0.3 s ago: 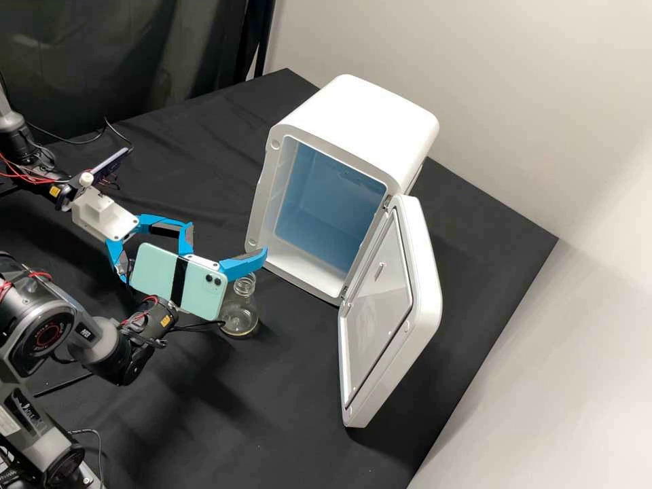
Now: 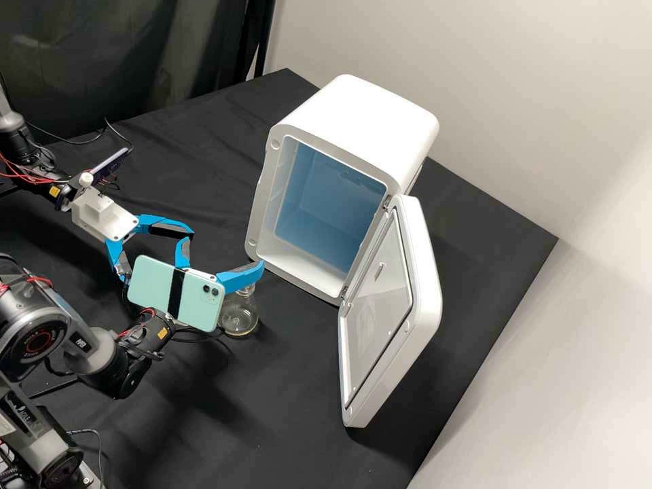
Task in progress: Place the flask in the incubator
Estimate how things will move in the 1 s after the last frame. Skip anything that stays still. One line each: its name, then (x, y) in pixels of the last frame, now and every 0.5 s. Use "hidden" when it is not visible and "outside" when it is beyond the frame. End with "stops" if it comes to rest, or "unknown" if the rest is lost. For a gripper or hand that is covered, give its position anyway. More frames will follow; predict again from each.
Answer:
robot's right gripper: (229, 275) (228, 295) (228, 323)

